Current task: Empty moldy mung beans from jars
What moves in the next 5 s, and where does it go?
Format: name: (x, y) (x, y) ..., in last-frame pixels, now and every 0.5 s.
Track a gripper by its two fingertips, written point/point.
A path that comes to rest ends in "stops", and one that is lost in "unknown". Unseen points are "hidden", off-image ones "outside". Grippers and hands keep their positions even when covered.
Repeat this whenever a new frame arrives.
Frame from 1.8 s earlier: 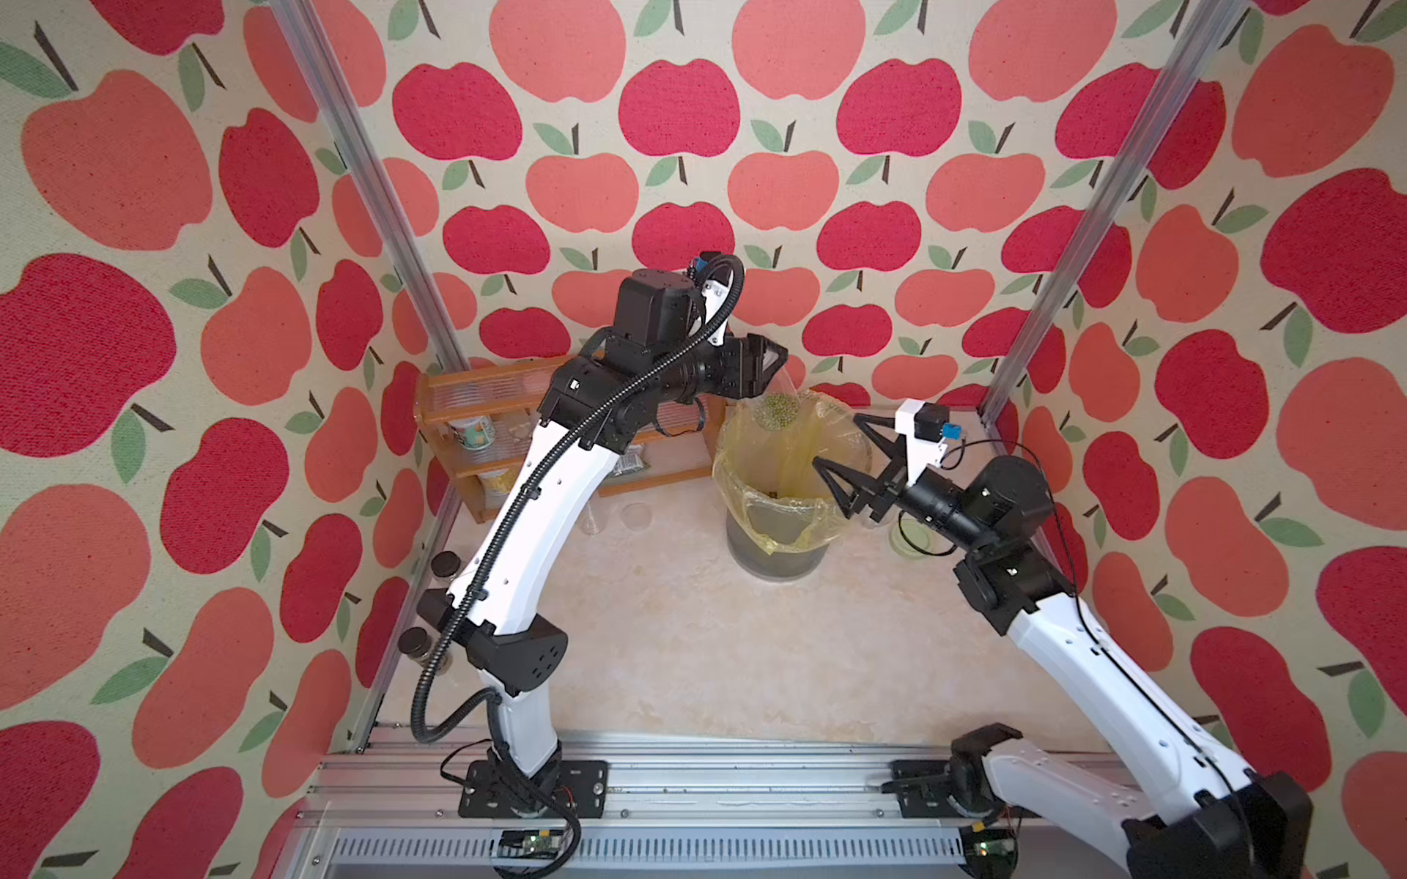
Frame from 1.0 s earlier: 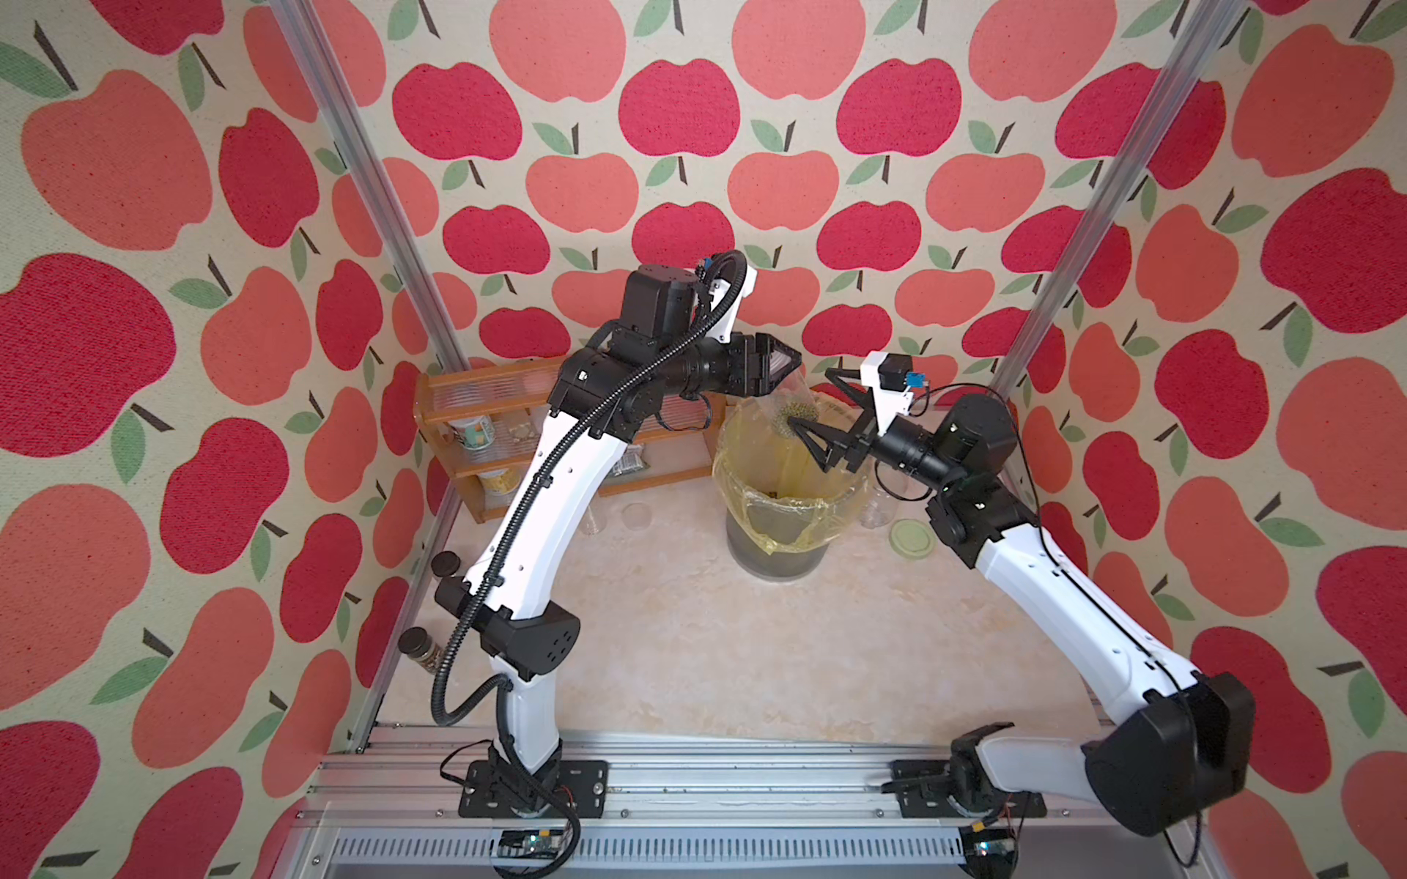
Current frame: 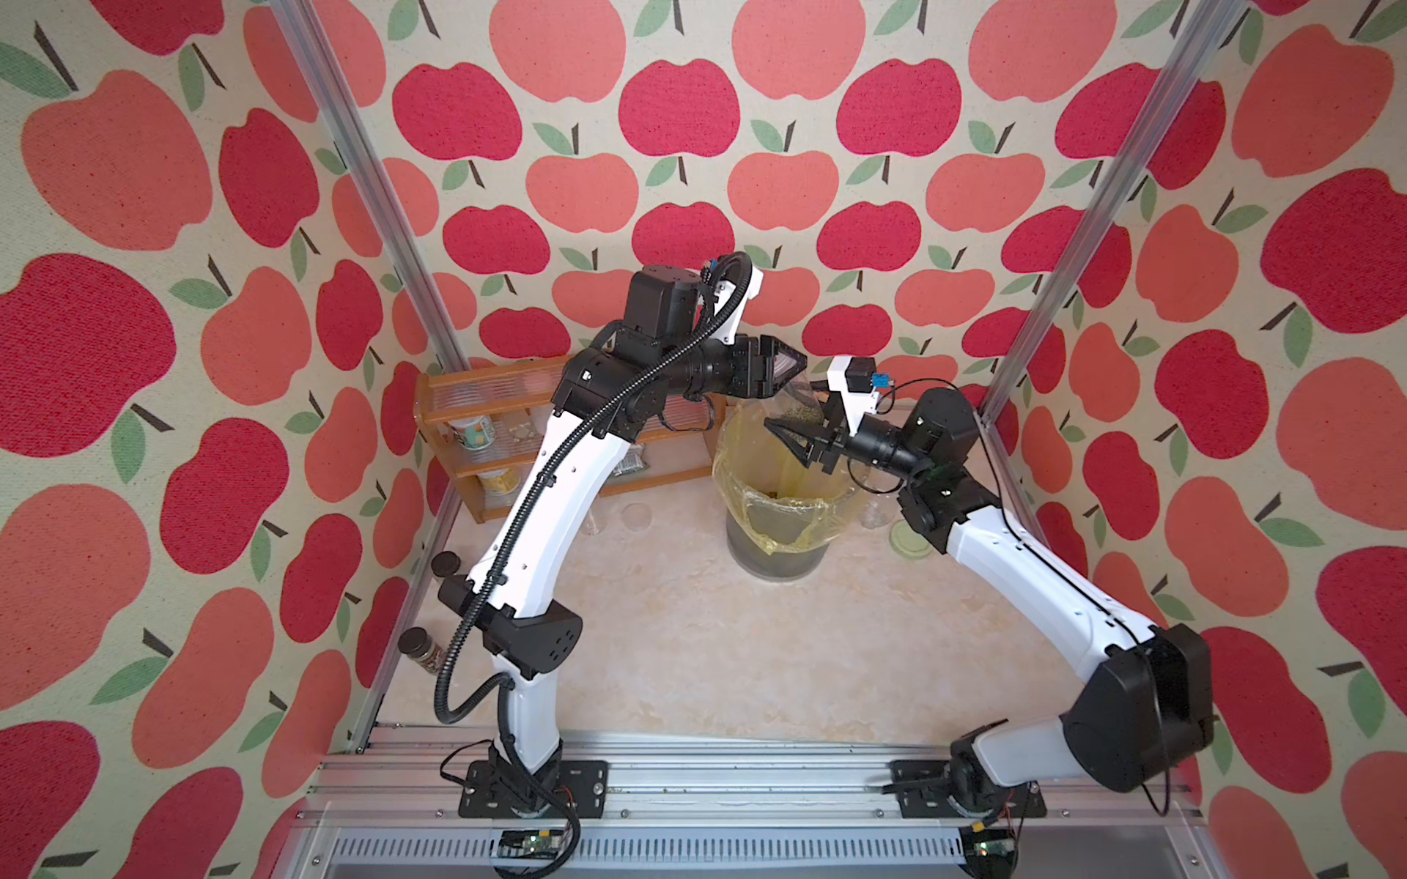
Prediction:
robot's left gripper: (769, 359)/(804, 363) (768, 360)/(814, 366) (761, 362)/(809, 373) (775, 344)/(813, 355) (778, 341)/(816, 352) (791, 346)/(822, 354) (769, 340)/(804, 342) (759, 352)/(793, 350) (739, 354)/(787, 353) (749, 342)/(784, 351) (772, 353)/(803, 361)

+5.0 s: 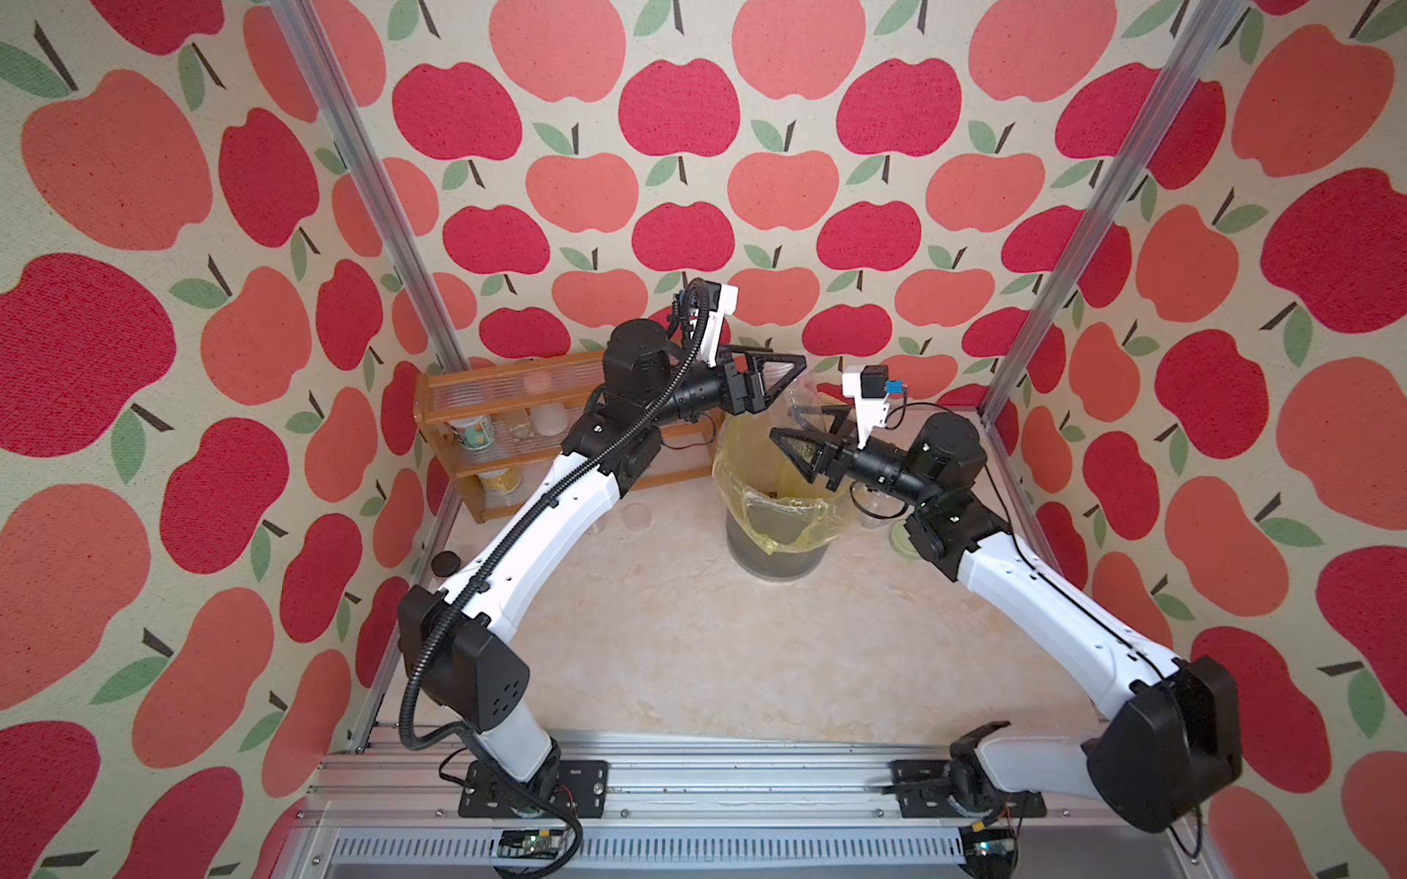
robot's right gripper: (772, 432)/(788, 412) (775, 425)/(794, 407) (771, 407)/(808, 394) (765, 414)/(802, 400) (795, 406)/(827, 400) (786, 415)/(804, 402) (782, 416)/(796, 402) (779, 416)/(795, 401) (778, 417)/(797, 402) (766, 430)/(786, 410) (765, 423)/(792, 404)

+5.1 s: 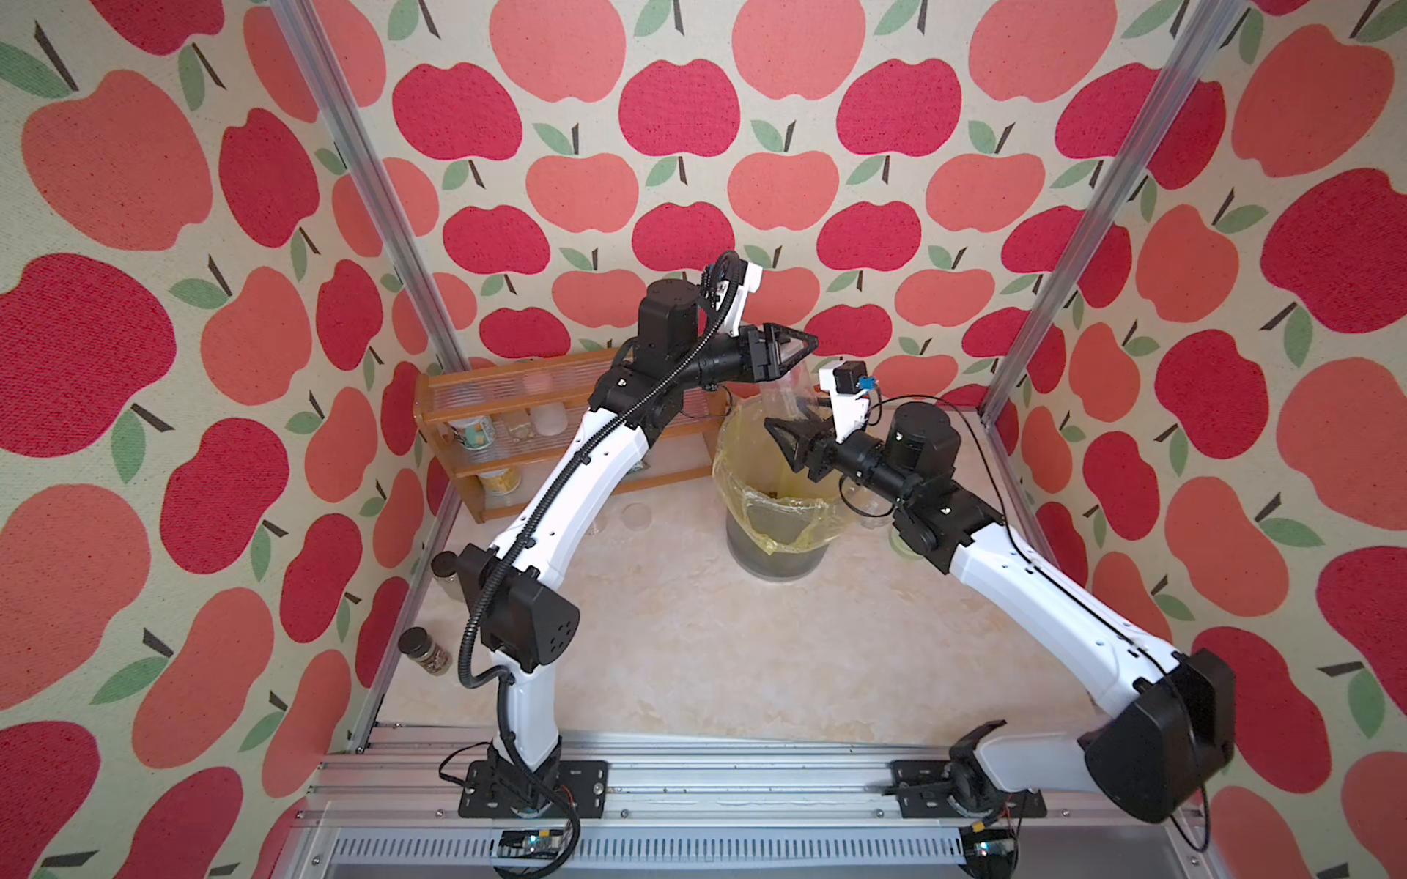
clear plastic jar: (787, 396) (785, 402) (787, 402) (805, 398) (823, 385) (805, 385) (801, 385) (802, 389) (801, 390) (796, 391) (778, 393)
robot's left gripper: (792, 344)/(817, 343) (785, 347)/(814, 341) (784, 351)/(813, 343) (784, 362)/(818, 352) (748, 353)/(787, 343) (763, 346)/(790, 343) (780, 345)/(802, 345) (792, 347)/(812, 346) (793, 348)/(811, 347) (790, 342)/(812, 343) (773, 336)/(802, 331)
robot's right gripper: (766, 421)/(795, 402) (770, 414)/(809, 394) (774, 416)/(811, 397) (778, 423)/(813, 405) (801, 409)/(832, 398) (781, 420)/(802, 402) (778, 421)/(798, 402) (774, 421)/(794, 402) (774, 421)/(795, 402) (771, 415)/(794, 397) (759, 405)/(796, 387)

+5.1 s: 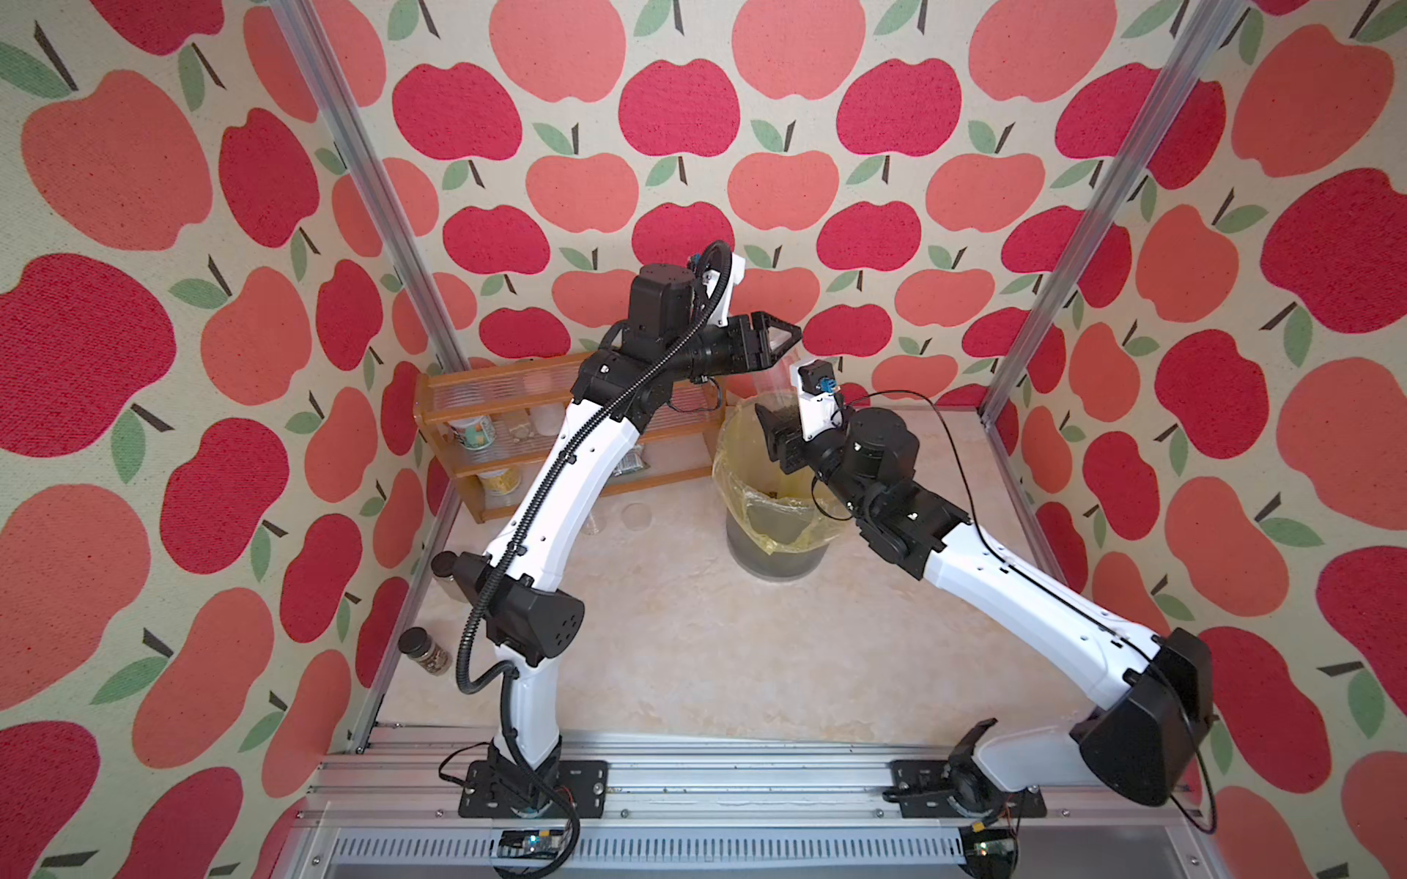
clear plastic jar: (774, 393) (759, 400) (758, 399) (780, 394) (819, 387) (812, 386) stops
robot's left gripper: (767, 340)/(798, 334) (754, 355)/(785, 346) (747, 360)/(786, 348) (744, 358)/(786, 345) (732, 339)/(770, 339) (761, 342)/(786, 349) (778, 344)/(796, 351) stops
robot's right gripper: (756, 407)/(795, 389) (754, 412)/(794, 392) (747, 414)/(785, 392) (759, 422)/(796, 403) (796, 415)/(825, 404) (775, 421)/(790, 402) (772, 421)/(786, 403) (772, 420)/(786, 402) (772, 418)/(786, 400) (766, 414)/(793, 397) (776, 400)/(816, 385)

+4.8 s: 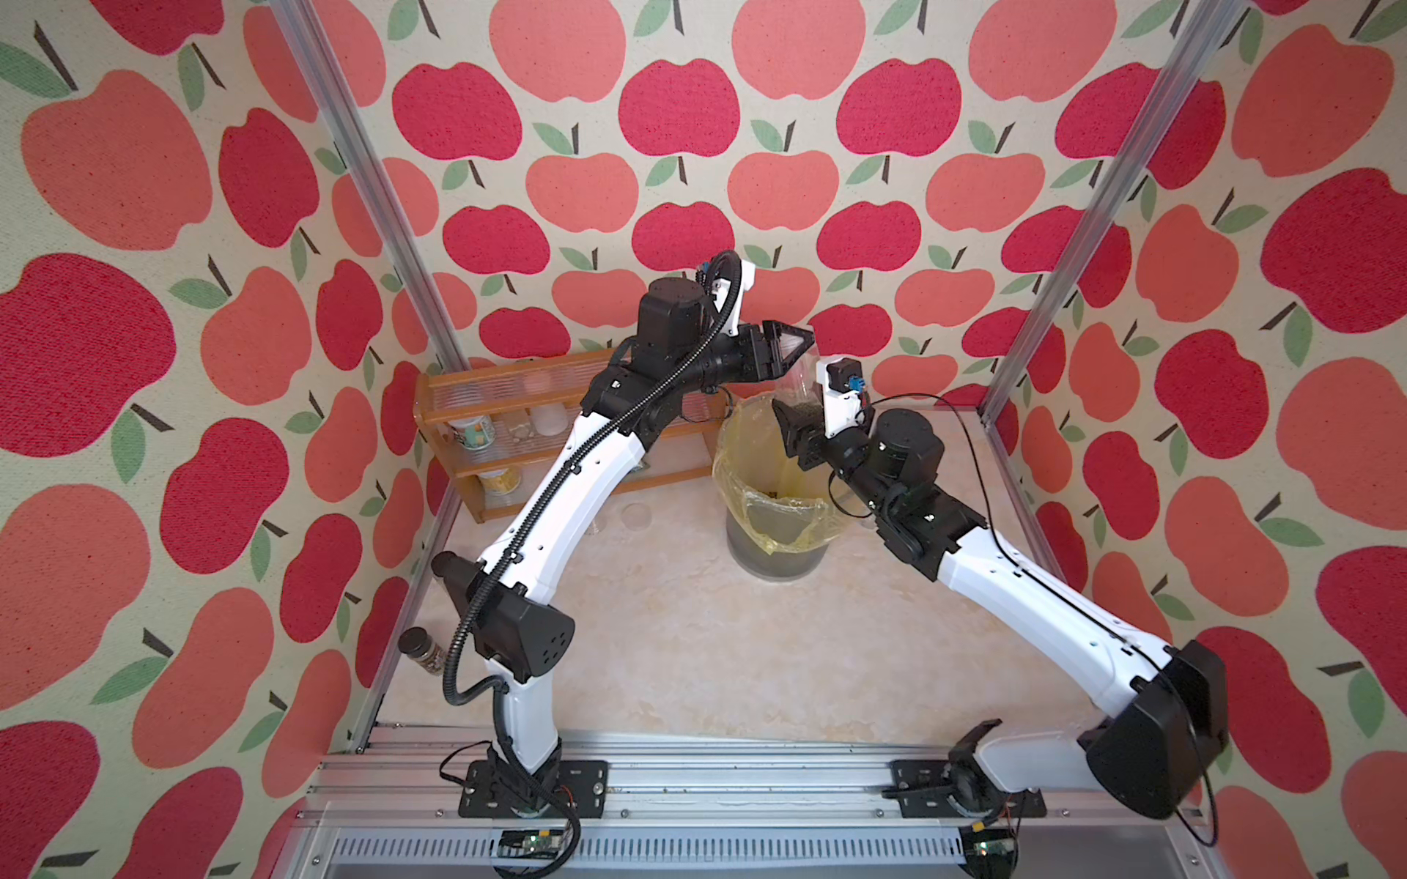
clear plastic jar: (802, 385) (800, 386) (798, 387) (796, 384) (793, 382) (793, 380) (810, 373) (826, 368) (815, 376) stops
robot's left gripper: (777, 341)/(808, 337) (776, 348)/(810, 340) (770, 352)/(803, 340) (759, 355)/(790, 340) (755, 356)/(785, 340) (754, 359)/(783, 343) (701, 346)/(741, 325) (684, 333)/(726, 320) (752, 336)/(775, 346) (781, 337)/(798, 351) (790, 331)/(804, 343)
robot's right gripper: (774, 402)/(812, 386) (782, 402)/(823, 388) (781, 403)/(822, 387) (776, 403)/(815, 384) (771, 402)/(810, 384) (771, 405)/(809, 385) (766, 405)/(804, 385) (811, 395)/(849, 381) (794, 420)/(816, 401) (785, 422)/(801, 402) (784, 416)/(800, 395)

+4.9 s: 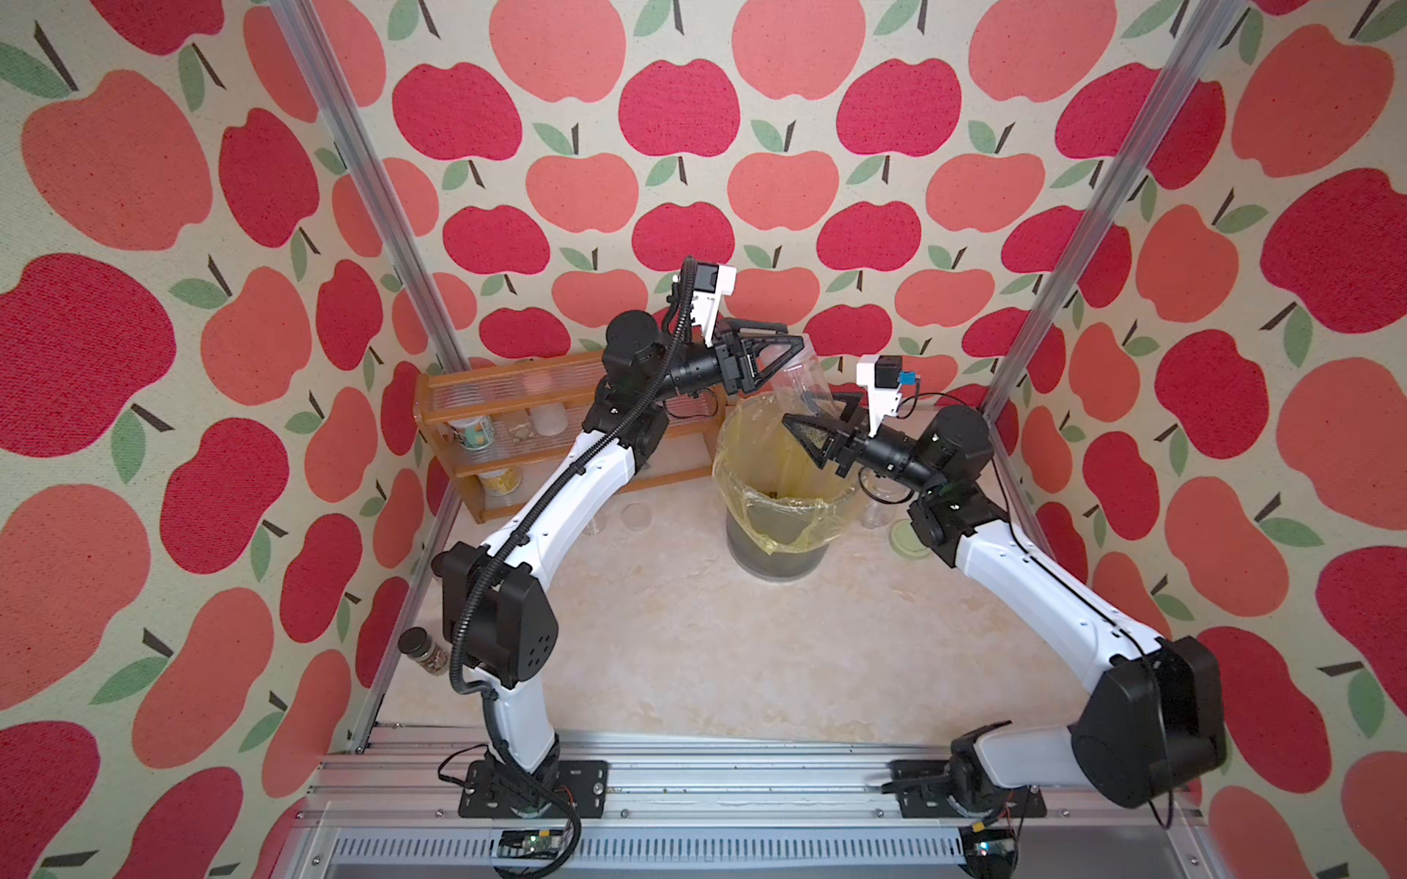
clear plastic jar: (807, 380) (804, 381) (801, 381) (794, 374) (785, 365) (779, 372) (790, 376) (809, 376) (798, 376) stops
robot's left gripper: (788, 329)/(803, 342) (796, 333)/(808, 343) (791, 338)/(805, 341) (778, 320)/(804, 316) (768, 324)/(799, 314) (761, 339)/(793, 328) (745, 329)/(787, 320) (719, 324)/(750, 319) (782, 323)/(803, 332) stops
robot's right gripper: (785, 417)/(801, 396) (783, 415)/(800, 395) (777, 413)/(801, 394) (768, 392)/(807, 374) (766, 387)/(808, 371) (763, 399)/(802, 383) (779, 400)/(816, 388) (789, 407)/(816, 394) (773, 414)/(792, 395) stops

